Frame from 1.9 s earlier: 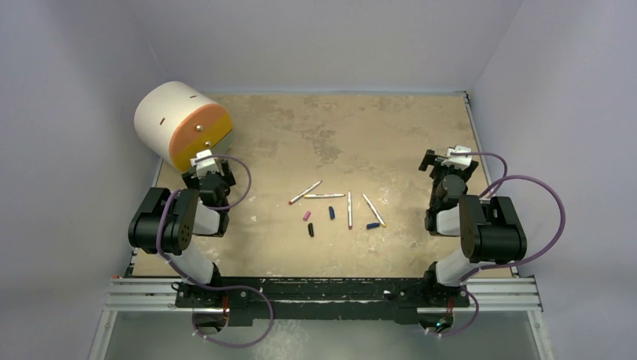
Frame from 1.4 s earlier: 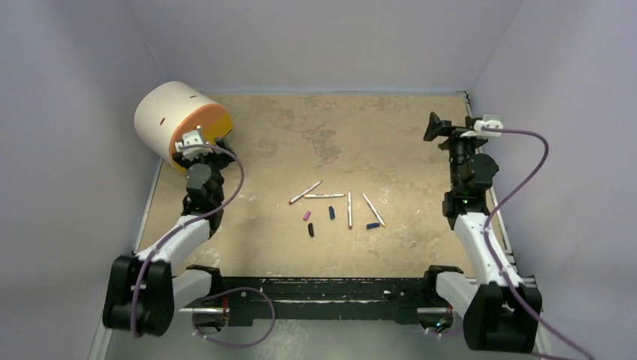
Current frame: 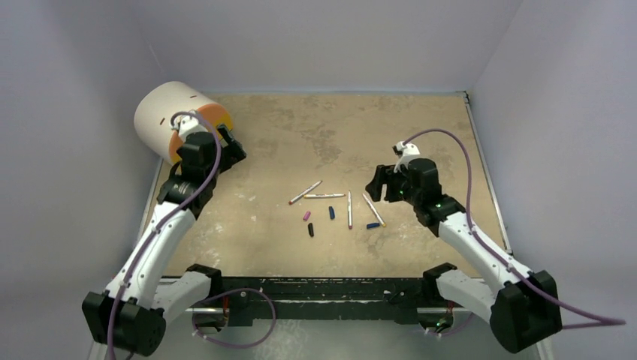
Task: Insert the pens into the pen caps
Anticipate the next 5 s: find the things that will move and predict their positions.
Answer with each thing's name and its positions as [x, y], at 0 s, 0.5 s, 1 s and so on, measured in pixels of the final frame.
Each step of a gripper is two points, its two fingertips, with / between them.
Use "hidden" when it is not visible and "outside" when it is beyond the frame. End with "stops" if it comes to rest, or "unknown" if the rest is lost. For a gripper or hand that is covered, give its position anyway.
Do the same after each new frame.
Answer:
white pen with yellow end: [374, 210] [374, 210] [374, 210] [374, 210] [374, 210] [374, 205] [374, 191] [350, 176] [337, 172] stops
robot's left gripper: [214, 158]/[240, 145] [188, 150]/[221, 138] [198, 156]/[225, 144] [209, 151]/[234, 142] [213, 151]/[240, 143] [213, 151]/[239, 144] [230, 151]/[253, 145] [279, 146]/[288, 147] [310, 157]/[320, 161] [328, 161]/[337, 167] [339, 161]/[340, 162]
robot's right gripper: [368, 186]/[387, 183] [389, 166]/[398, 167] [375, 176]/[395, 177] [370, 194]/[385, 194] [365, 203]/[381, 202] [373, 207]/[375, 207] [374, 192]/[374, 192] [349, 173]/[349, 173] [337, 170]/[337, 170] stops

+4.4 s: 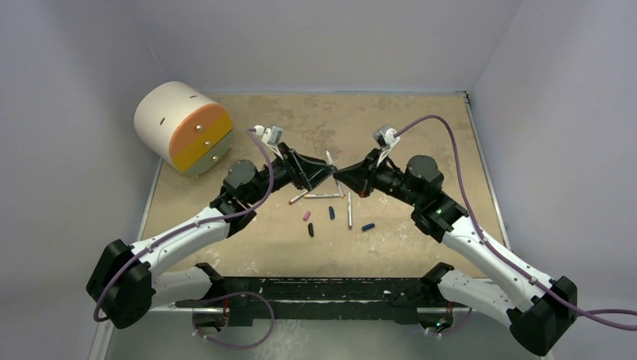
white pen with yellow end: [335, 173] [335, 174] [336, 169] [337, 164] [336, 157] [335, 152] [332, 152] [319, 152] [307, 157] [300, 161] [297, 162]
robot's left gripper: [325, 161]/[335, 167] [337, 161]/[339, 162] [338, 157]/[339, 158] [342, 150]/[342, 151] [337, 152]/[343, 155] [336, 151]/[340, 155] [342, 156]/[343, 157] [329, 153]/[330, 153] [308, 159]/[310, 160] [303, 161]/[305, 162] [297, 163]/[299, 164]
robot's right gripper: [335, 172]/[335, 172] [335, 173]/[335, 173] [334, 180]/[340, 173] [337, 183]/[337, 183] [336, 179]/[336, 179] [333, 176]/[333, 176] [332, 177]/[332, 177] [356, 181]/[367, 180] [374, 212]/[383, 219] [372, 218]/[381, 224] [365, 209]/[387, 215]

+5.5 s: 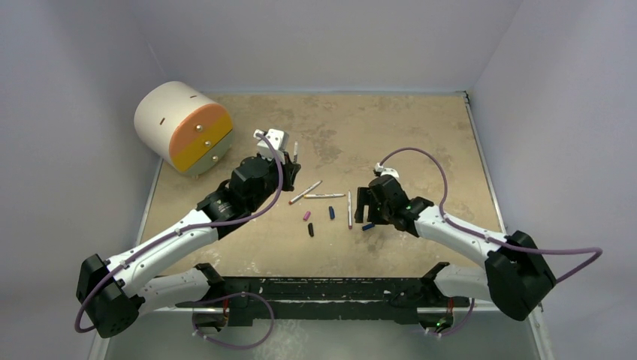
white pen with yellow end: [294, 164] [294, 164] [295, 165] [294, 166] [294, 166] [292, 167] [292, 168] [294, 171] [313, 177] [324, 172] [327, 167]
blue pen cap: [368, 227] [368, 227] hidden hidden hidden hidden hidden hidden hidden [344, 128] [339, 125]
robot's left gripper: [297, 165]/[299, 165] [297, 165]/[299, 166] [297, 165]/[299, 166] [297, 167]/[299, 168] [297, 167]/[299, 168] [296, 169]/[298, 170] [295, 168]/[297, 169] [297, 172]/[299, 172] [319, 181]/[320, 181] [327, 173]/[328, 174] [333, 168]/[334, 169]
robot's right gripper: [356, 215]/[379, 215] [355, 218]/[377, 219] [351, 222]/[372, 222] [343, 230]/[364, 230] [337, 239]/[357, 238] [345, 236]/[362, 235] [351, 233]/[355, 233] [352, 234]/[355, 234] [337, 195]/[339, 195] [346, 138]/[348, 138] [336, 122]/[338, 122]

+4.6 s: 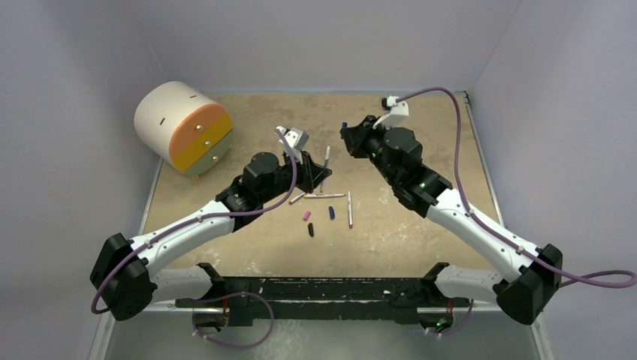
white pen with yellow end: [324, 169] [328, 166] [331, 163] [331, 163] [333, 163] stops
robot's left gripper: [329, 170]/[331, 171] [333, 167]/[334, 168] [336, 164]/[338, 165] [337, 165]/[338, 166] [338, 165]/[340, 166] [339, 165]/[340, 165] [340, 166]/[341, 167] [340, 165]/[342, 166] [341, 164]/[343, 165] [343, 161]/[344, 162] [340, 159]/[342, 160]

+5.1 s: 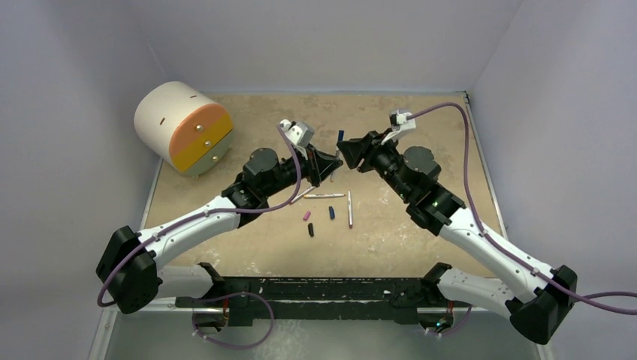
white pen with yellow end: [335, 159] [334, 166] [334, 167] [337, 172] [338, 178] [337, 179] [336, 179] [334, 180] [333, 182] [323, 159] hidden
blue pen cap: [340, 136] [340, 146] [339, 147] [344, 152] [347, 161] [346, 162] [344, 162] [342, 163] [342, 166] [328, 139] hidden
robot's left gripper: [341, 160]/[342, 161] [341, 166]/[342, 167] [339, 166]/[340, 167] [342, 167]/[343, 168] [342, 175]/[343, 176] [341, 174]/[343, 175] [340, 172]/[342, 173] [339, 177]/[340, 178] [339, 179]/[340, 180] [327, 158]/[328, 159] [289, 164]/[291, 165]
robot's right gripper: [339, 141]/[349, 139] [334, 134]/[346, 131] [336, 134]/[337, 134] [338, 142]/[339, 142] [340, 153]/[340, 153] [338, 154]/[339, 154] [336, 153]/[337, 153] [336, 157]/[337, 156] [336, 157]/[339, 156] [348, 167]/[358, 165] [355, 190]/[365, 189]

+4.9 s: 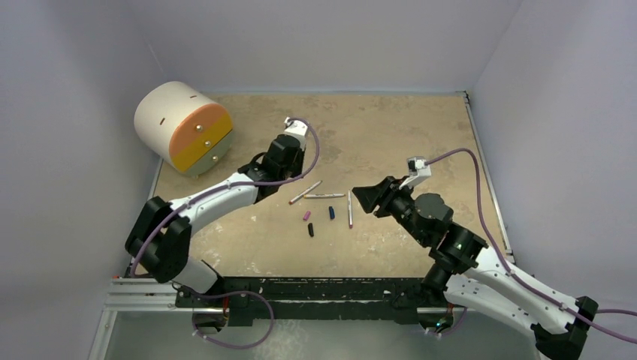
white pen with magenta end: [349, 210] [349, 210] [349, 210] [349, 210] [349, 210] [349, 210] [349, 198] [345, 178] [341, 171] stops
robot's left gripper: [298, 161]/[300, 161] [284, 173]/[285, 174] [279, 171]/[288, 173] [282, 147]/[291, 148] [280, 163]/[289, 164] [281, 164]/[289, 165] [288, 162]/[296, 163] [314, 156]/[319, 157] [337, 166]/[339, 170] [339, 165]/[341, 169] [344, 168]/[345, 170]
robot's right gripper: [354, 187]/[364, 187] [354, 193]/[365, 192] [349, 199]/[362, 199] [349, 206]/[361, 205] [345, 212]/[356, 211] [346, 212]/[350, 212] [348, 205]/[350, 205] [345, 183]/[346, 183] [340, 179]/[341, 178] stops

